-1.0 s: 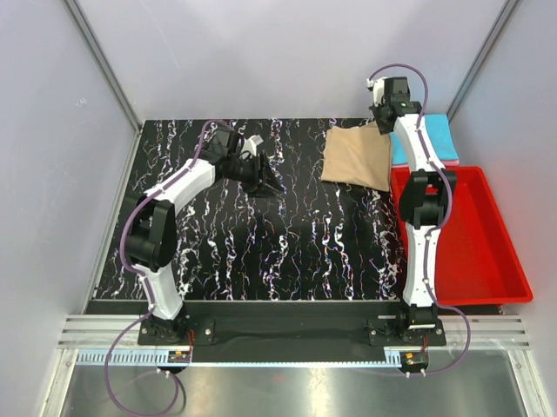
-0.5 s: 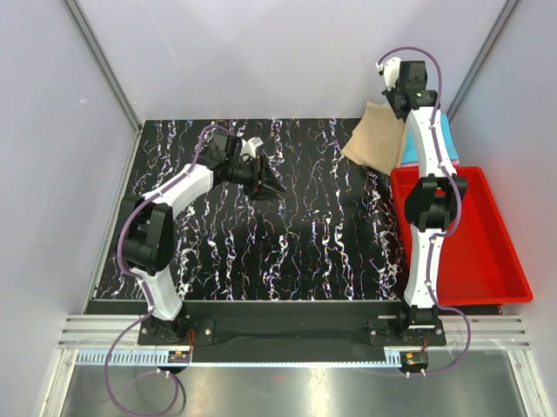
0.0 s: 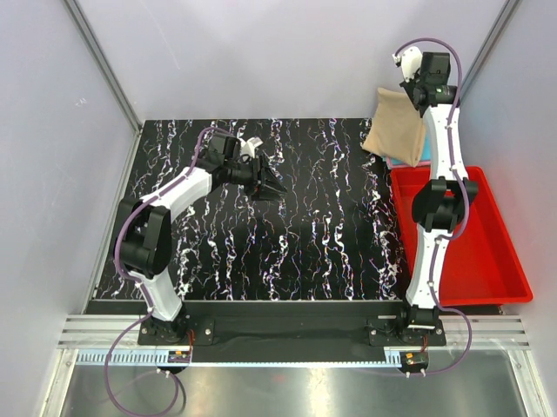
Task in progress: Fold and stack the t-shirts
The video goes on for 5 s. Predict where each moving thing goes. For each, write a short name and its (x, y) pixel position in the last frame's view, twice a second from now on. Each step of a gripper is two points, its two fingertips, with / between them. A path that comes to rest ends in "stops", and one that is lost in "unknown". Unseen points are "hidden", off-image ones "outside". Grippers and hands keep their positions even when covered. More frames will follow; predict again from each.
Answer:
folded tan t-shirt: (398, 129) (400, 126) (402, 125) (405, 134) (405, 136) (411, 138) (414, 141) stops
robot's left gripper: (280, 197)/(287, 191) (281, 197)/(287, 191) (281, 197)/(287, 191) (281, 197)/(286, 191) (281, 197)/(286, 191) (281, 197)/(286, 191) (281, 198)/(287, 192) (283, 202)/(288, 197) (282, 201)/(288, 196) (263, 166)/(270, 165) (246, 171)/(262, 174)
robot's right gripper: (422, 97)/(422, 97) (425, 88)/(425, 88) (423, 85)/(423, 85) (419, 101)/(419, 101) (424, 101)/(424, 101) (429, 102)/(429, 102) (441, 103)/(441, 103) (438, 109)/(445, 107) (437, 96)/(466, 96) (409, 113)/(437, 126) (391, 176)/(414, 193)

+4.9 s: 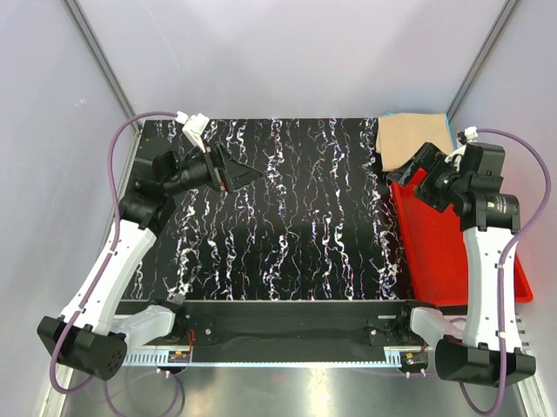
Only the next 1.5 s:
robot's left gripper: (247, 169)/(262, 172) (239, 184)/(257, 188) stops

